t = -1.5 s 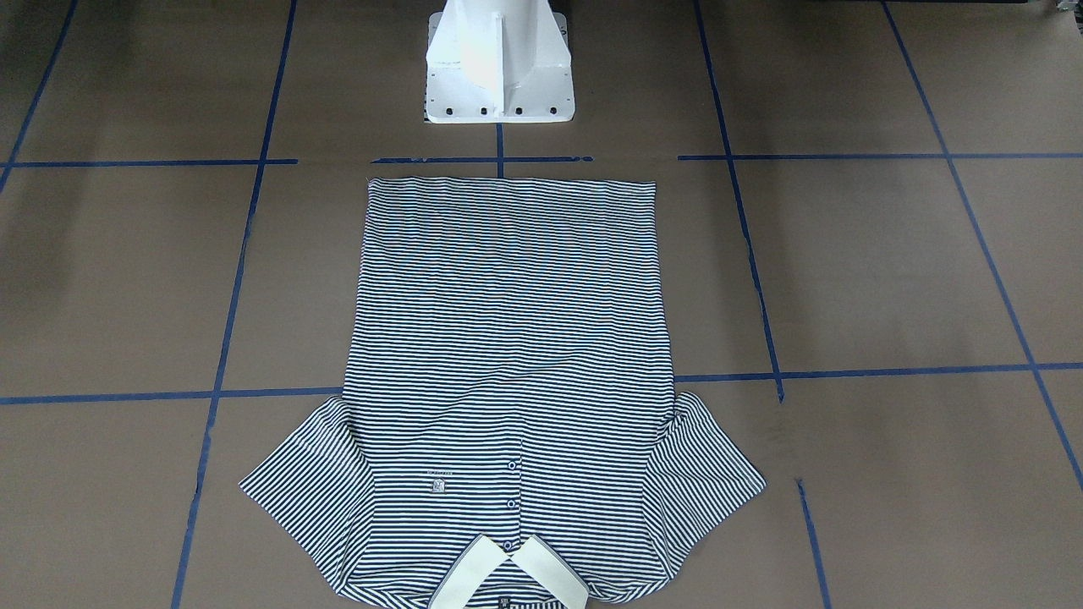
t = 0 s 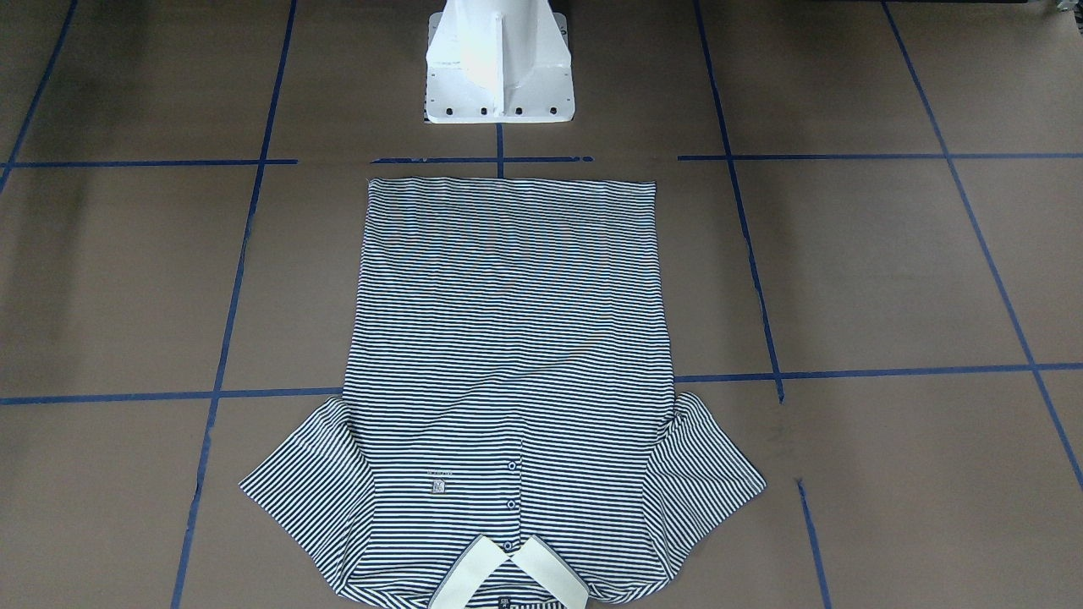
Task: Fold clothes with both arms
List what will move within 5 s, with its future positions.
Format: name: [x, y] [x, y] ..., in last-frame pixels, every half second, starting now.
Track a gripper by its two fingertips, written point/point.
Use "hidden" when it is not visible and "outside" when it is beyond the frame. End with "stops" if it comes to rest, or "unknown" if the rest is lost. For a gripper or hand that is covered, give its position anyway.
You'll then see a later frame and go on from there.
robot's right gripper: outside outside [131, 413]/[48, 437] [255, 458]/[197, 467] [263, 483]/[224, 488] [265, 484]/[228, 488] [257, 486]/[241, 487] [270, 488]/[269, 488] [349, 476]/[348, 476] [422, 464]/[422, 464] [446, 456]/[434, 455]

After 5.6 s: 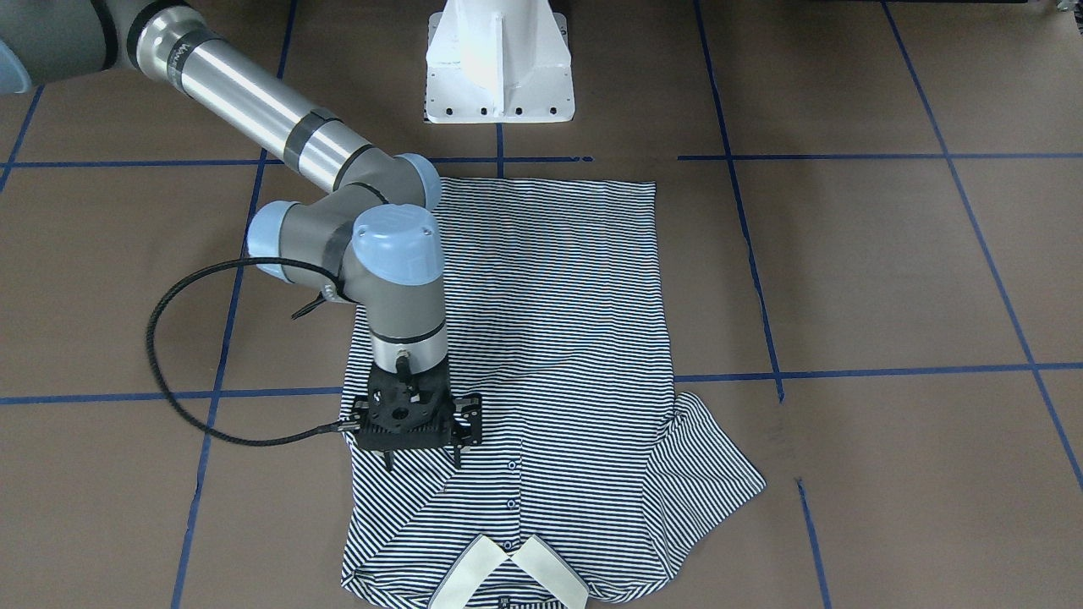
robot's left gripper: outside [1004, 374]/[933, 340] [828, 413]/[779, 404] [762, 467]/[729, 467] [775, 485]/[740, 485] [778, 486]/[745, 485] [778, 486]/[747, 485] [772, 489]/[745, 488] [751, 492]/[750, 492] [715, 488]/[714, 488] [617, 477]/[616, 477]
robot's right gripper: [407, 475]/[332, 484] [185, 480]/[99, 511] [72, 440]/outside stops

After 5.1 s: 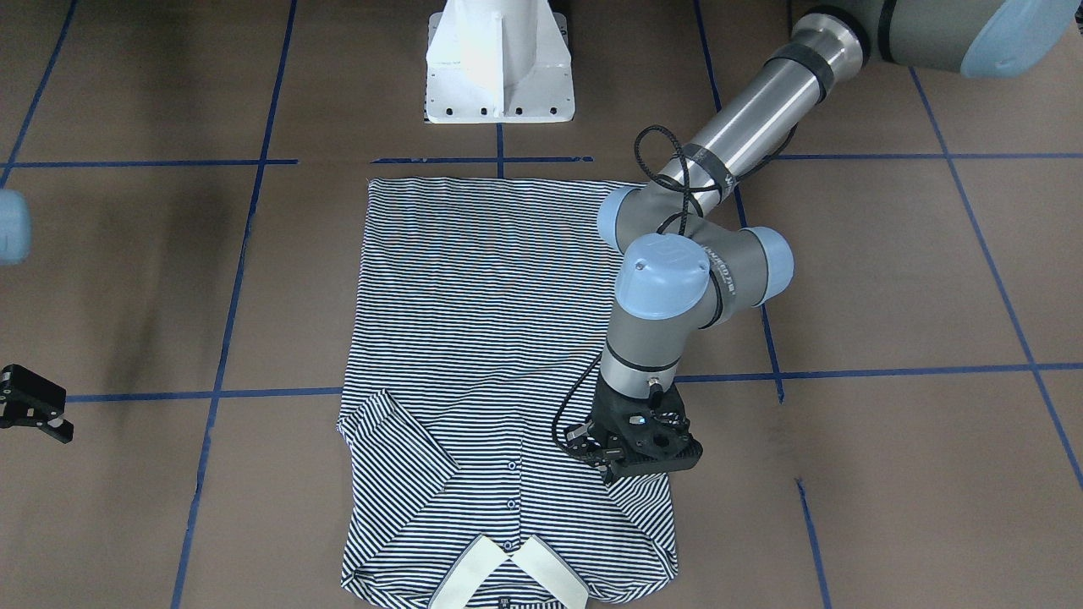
robot's left gripper: [608, 478]/[608, 478] [595, 478]/[592, 478] [637, 434]/[577, 426] [671, 348]/[606, 331] [683, 240]/[626, 223] [665, 189]/[625, 184] [659, 197]/[636, 196] [654, 191]/[633, 190] stops
robot's right gripper: [67, 436]/outside [68, 436]/outside [110, 412]/[28, 438] [251, 302]/[184, 316] [353, 194]/[299, 199] [382, 166]/[336, 168] stops

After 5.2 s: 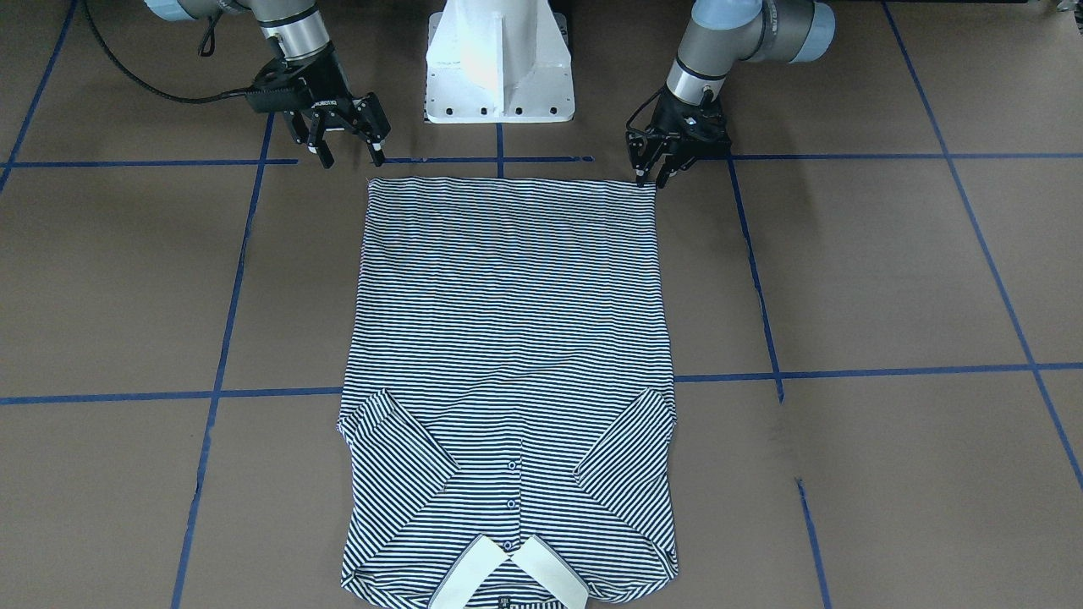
robot's left gripper: [657, 187]/[638, 186] [653, 186]/[636, 185] [643, 185]/[642, 185] [638, 185]/[637, 185] stops
robot's right gripper: [381, 166]/[334, 168] [381, 166]/[334, 168] [381, 167]/[333, 168] [378, 172]/[348, 169] [386, 181]/[362, 175] [387, 181]/[365, 176] [389, 181]/[371, 177] [386, 186]/[369, 182] [384, 189]/[366, 185] [388, 190]/[373, 186] [382, 188]/[381, 187]

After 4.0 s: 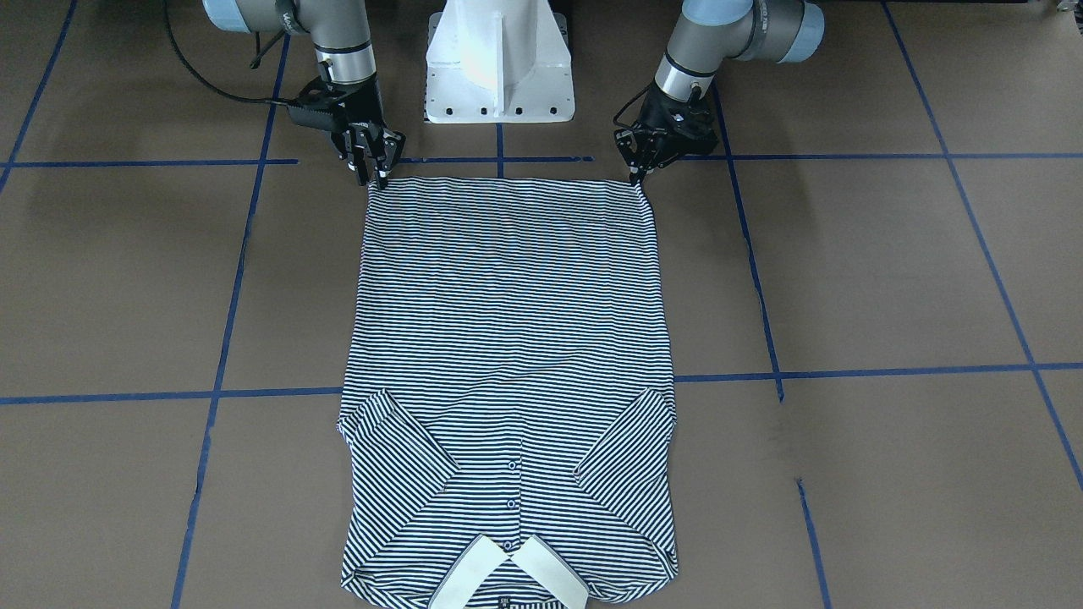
striped polo shirt with white collar: [509, 398] [508, 394] [507, 390] [504, 363] [496, 267] [495, 258] [499, 307] [502, 323] [505, 338] [503, 345] [499, 345]
robot's left gripper: [633, 184]/[632, 184] [632, 184]/[632, 184] [631, 181]/[631, 181] [626, 123]/[625, 123] outside [640, 61]/[639, 61] [657, 159]/[656, 159] [666, 305]/[665, 305] [677, 380]/[676, 380] [680, 406]/[679, 406] [671, 400]/[670, 400]
robot's right gripper: [384, 189]/[366, 185] [387, 190]/[372, 186] [382, 188]/[381, 188] [356, 123]/[355, 123] [313, 23]/[312, 23] [335, 74]/[334, 74] [337, 188]/[336, 188] [349, 315]/[348, 315] [350, 384]/[349, 384] [340, 408]/[339, 408] [323, 420]/[322, 420]

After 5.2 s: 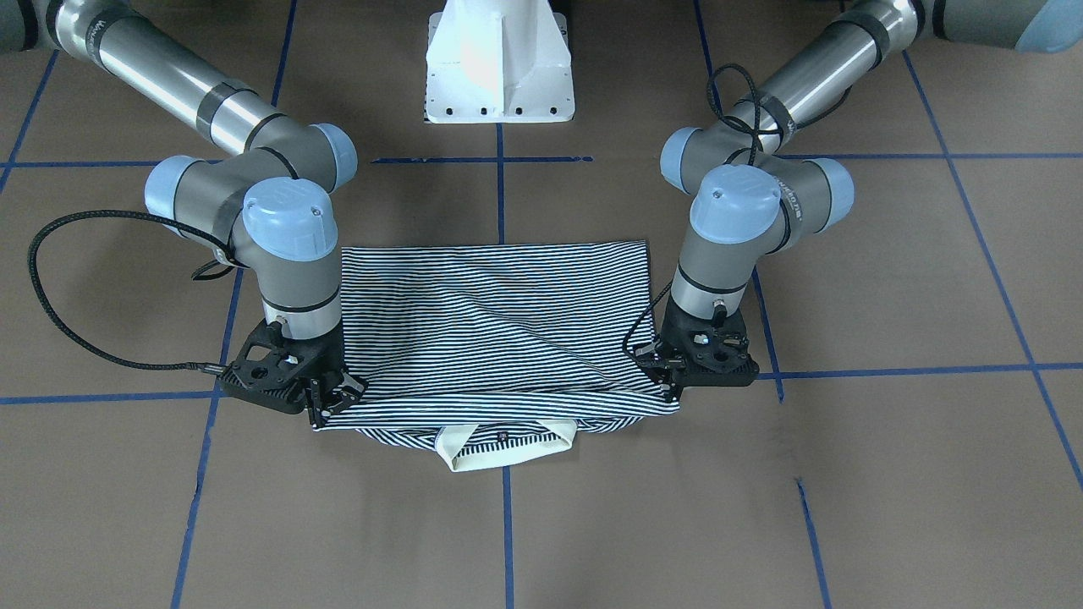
striped polo shirt with white collar: [498, 345] [498, 345] [498, 345] [498, 345] [498, 345] [498, 345] [521, 348] [552, 352] [595, 372] [664, 426] [668, 430]
robot's left gripper: [670, 399]/[669, 399] [694, 374]/[650, 367] [700, 305]/[644, 294] [664, 270]/[629, 265] [650, 260]/[619, 255] [640, 256]/[619, 252] [657, 244]/[656, 244] [722, 294]/[721, 294] [777, 430]/[776, 430] [848, 510]/[847, 510] [872, 508]/[822, 501]
robot's right gripper: [322, 423]/[320, 422] [329, 433]/[274, 427] [300, 403]/[226, 406] [297, 396]/[223, 400] [296, 396]/[222, 400] [297, 396]/[222, 400] [297, 396]/[223, 399] [299, 395]/[225, 398] [301, 394]/[227, 397] [302, 394]/[228, 397] [384, 407]/[318, 402]

